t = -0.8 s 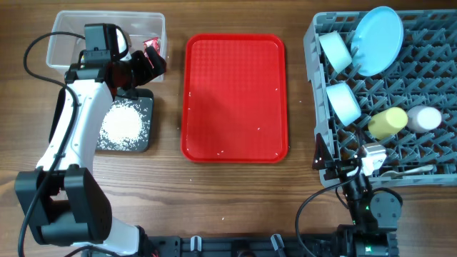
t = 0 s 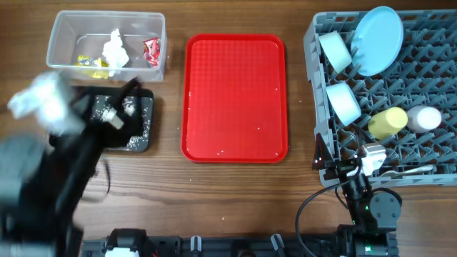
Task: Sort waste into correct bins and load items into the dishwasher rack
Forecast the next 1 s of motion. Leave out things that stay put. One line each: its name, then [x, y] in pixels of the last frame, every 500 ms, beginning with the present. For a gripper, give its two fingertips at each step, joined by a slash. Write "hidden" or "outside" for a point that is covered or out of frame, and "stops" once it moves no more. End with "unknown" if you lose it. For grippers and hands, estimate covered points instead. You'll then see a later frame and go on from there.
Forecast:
robot's left gripper: [95, 85]/[137, 78] [106, 130]/[139, 126] [116, 140]/[147, 133]

